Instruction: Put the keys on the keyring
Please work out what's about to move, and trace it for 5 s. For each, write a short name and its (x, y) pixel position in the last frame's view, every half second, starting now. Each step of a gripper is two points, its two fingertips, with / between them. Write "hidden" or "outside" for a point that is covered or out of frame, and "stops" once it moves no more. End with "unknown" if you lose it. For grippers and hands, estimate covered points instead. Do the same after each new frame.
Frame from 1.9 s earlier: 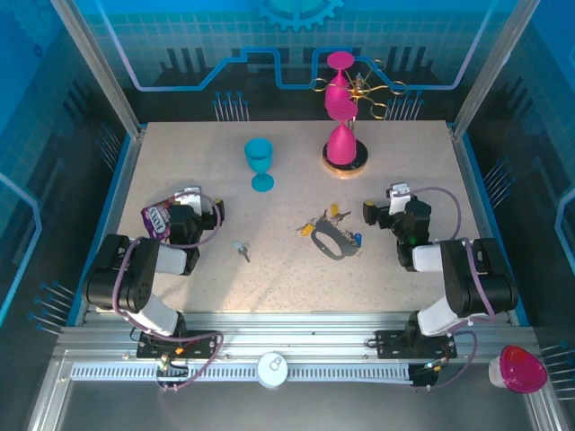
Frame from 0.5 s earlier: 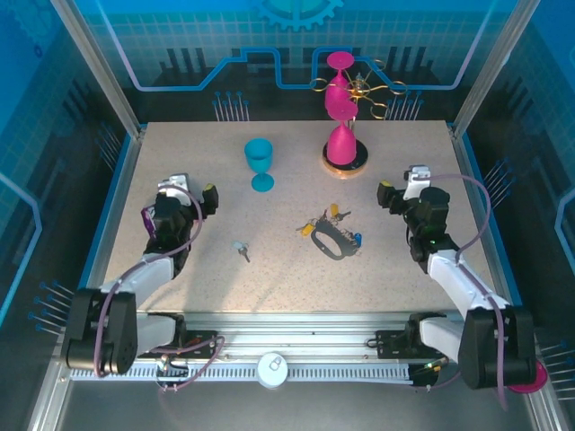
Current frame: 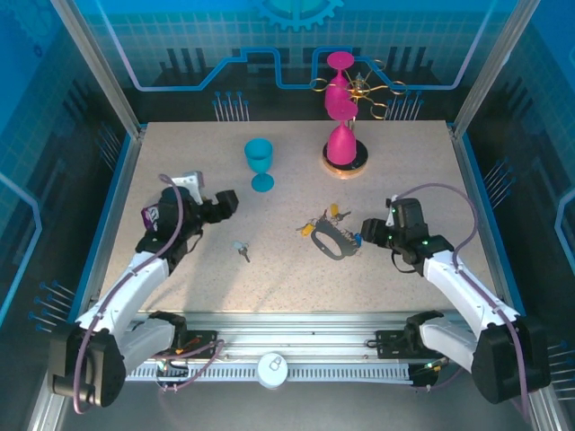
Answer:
metal keyring with tagged keys: (332, 237) (331, 237) (330, 237) (327, 238) (323, 240) (319, 242) (319, 242) (319, 242) (317, 235) (315, 227) (310, 224)
robot's left gripper: (207, 199)/(233, 194) (258, 227)/(281, 221) (278, 229)/(301, 223) (275, 227)/(298, 221) (274, 225)/(297, 219) (270, 225)/(293, 218) (269, 226)/(292, 219) (269, 227)/(292, 219) (268, 226)/(290, 219) (255, 215)/(279, 211) (261, 215)/(282, 230)
robot's right gripper: (366, 228)/(383, 231) (360, 243)/(371, 245) (352, 239)/(361, 241) (327, 255)/(336, 255) (336, 224)/(346, 223) (319, 218)/(328, 218) (320, 221)/(326, 221) (323, 220)/(324, 219) (323, 208)/(323, 208) (316, 209)/(316, 209) (307, 206)/(308, 206)

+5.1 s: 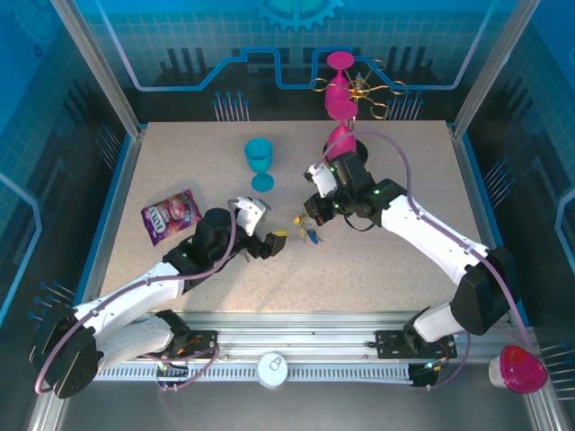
metal keyring with tagged keys: (309, 224) (303, 231) (305, 229) (299, 227) (294, 229) (293, 232) (288, 224) (288, 226) (289, 235) stops
robot's left gripper: (265, 213)/(286, 232) (277, 209)/(291, 227) (271, 208)/(286, 226) (281, 221)/(299, 238) (284, 220)/(295, 230) (291, 223)/(292, 223) (277, 210)/(277, 210) (279, 218)/(279, 218) (282, 224)/(282, 225) stops
robot's right gripper: (306, 208)/(307, 208) (303, 217)/(303, 216) (305, 216)/(306, 215) (299, 214)/(300, 214) (292, 214)/(293, 214) (294, 215)/(295, 214) (325, 200)/(338, 191) (315, 228)/(317, 218) (304, 237)/(304, 227) (299, 234)/(299, 226) (297, 233)/(298, 227)

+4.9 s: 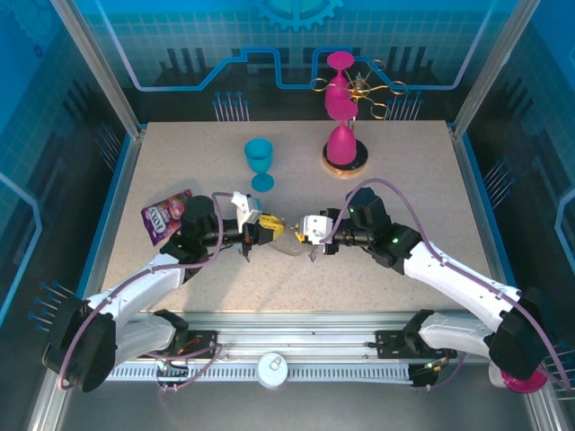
metal keyring with tagged keys: (290, 240) (290, 240) (292, 241) (293, 251) (290, 260) (291, 261) (291, 260) (291, 261) (292, 261) (292, 261) (291, 251)
robot's left gripper: (283, 226)/(283, 226) (283, 226)/(283, 226) (283, 224)/(283, 225) (287, 232)/(287, 232) (283, 221)/(289, 231) (261, 213)/(273, 221) (255, 211)/(268, 218) (253, 209)/(266, 216) stops
robot's right gripper: (297, 233)/(298, 227) (296, 231)/(296, 228) (296, 227)/(296, 227) (296, 236)/(296, 236) (295, 245)/(295, 244) (296, 244)/(296, 243) (296, 244)/(296, 244) (299, 247)/(299, 246) (302, 251)/(302, 246) (302, 248)/(302, 247) (295, 237)/(295, 237)

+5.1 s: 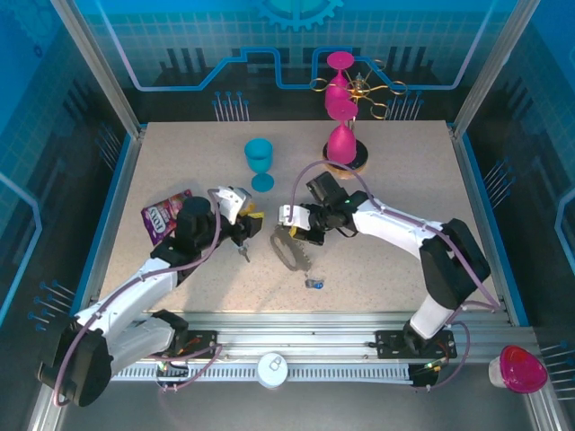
robot's left gripper: (255, 207)/(263, 214) (274, 222)/(276, 227) (280, 229)/(282, 236) (280, 227)/(282, 235) (280, 229)/(281, 233) (280, 232)/(280, 232) stops
robot's right gripper: (293, 234)/(293, 233) (289, 226)/(289, 226) (289, 229)/(289, 228) (287, 233)/(287, 232) (282, 232)/(282, 231) (285, 233)/(285, 224) (290, 236)/(290, 229) (287, 237)/(287, 230) (293, 242)/(293, 239) (294, 240)/(294, 237) (290, 247)/(290, 244)

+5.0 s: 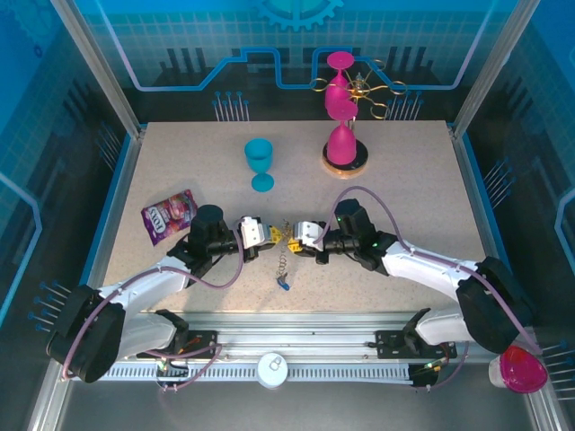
robot's right gripper: (290, 247)/(290, 244) (288, 240)/(289, 235) (287, 243)/(287, 236) (285, 238)/(285, 238) (284, 239)/(284, 239) (292, 243)/(292, 235) (289, 239)/(290, 231) (289, 236)/(289, 234) (291, 238)/(291, 237) (287, 239)/(287, 238) (292, 238)/(292, 232)

